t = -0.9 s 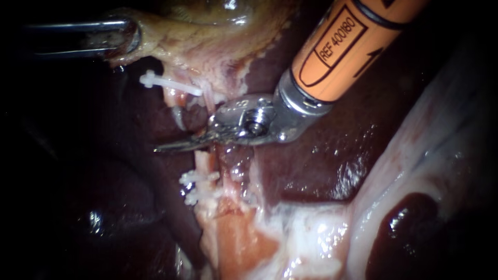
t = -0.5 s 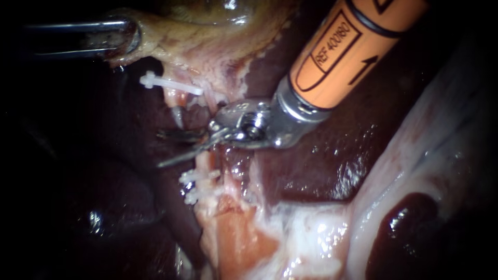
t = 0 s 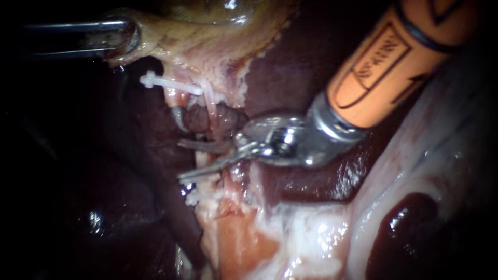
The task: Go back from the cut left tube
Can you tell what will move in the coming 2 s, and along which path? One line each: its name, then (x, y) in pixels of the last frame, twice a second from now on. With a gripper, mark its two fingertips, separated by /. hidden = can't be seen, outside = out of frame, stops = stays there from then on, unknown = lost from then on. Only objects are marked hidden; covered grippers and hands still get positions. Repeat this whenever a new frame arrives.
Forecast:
yellowish gallbladder: (212, 39) (212, 39) (218, 42) (225, 45) (232, 48)
left gripper: (138, 33)/(135, 42) (138, 33)/(135, 43) (151, 41)/(148, 50) (164, 48)/(161, 58) (177, 56)/(174, 65)
right gripper: (178, 143)/(179, 179) (282, 142)/(289, 188) (304, 136)/(309, 182) (326, 129)/(330, 176) (349, 123)/(351, 170)

